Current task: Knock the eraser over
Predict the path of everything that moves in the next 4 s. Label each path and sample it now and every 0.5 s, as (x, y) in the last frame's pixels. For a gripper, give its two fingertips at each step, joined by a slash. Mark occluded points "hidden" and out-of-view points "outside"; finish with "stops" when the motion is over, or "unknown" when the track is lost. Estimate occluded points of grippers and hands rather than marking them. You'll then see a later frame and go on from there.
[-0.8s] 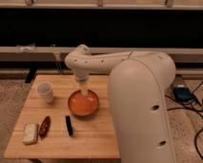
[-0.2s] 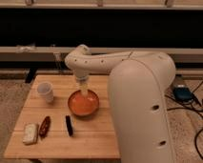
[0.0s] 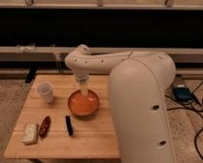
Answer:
black rectangular eraser: (69, 126) (69, 126) (69, 126) (69, 126) (69, 126) (69, 126) (69, 126) (62, 130) (56, 134)
robot's right gripper: (84, 96)/(80, 78) (84, 96)/(80, 78) (84, 96)/(80, 78) (85, 98)/(81, 80) (82, 108)/(79, 88) (76, 114)/(72, 93) (72, 118)/(68, 96) (64, 121)/(59, 99) (65, 120)/(61, 98)

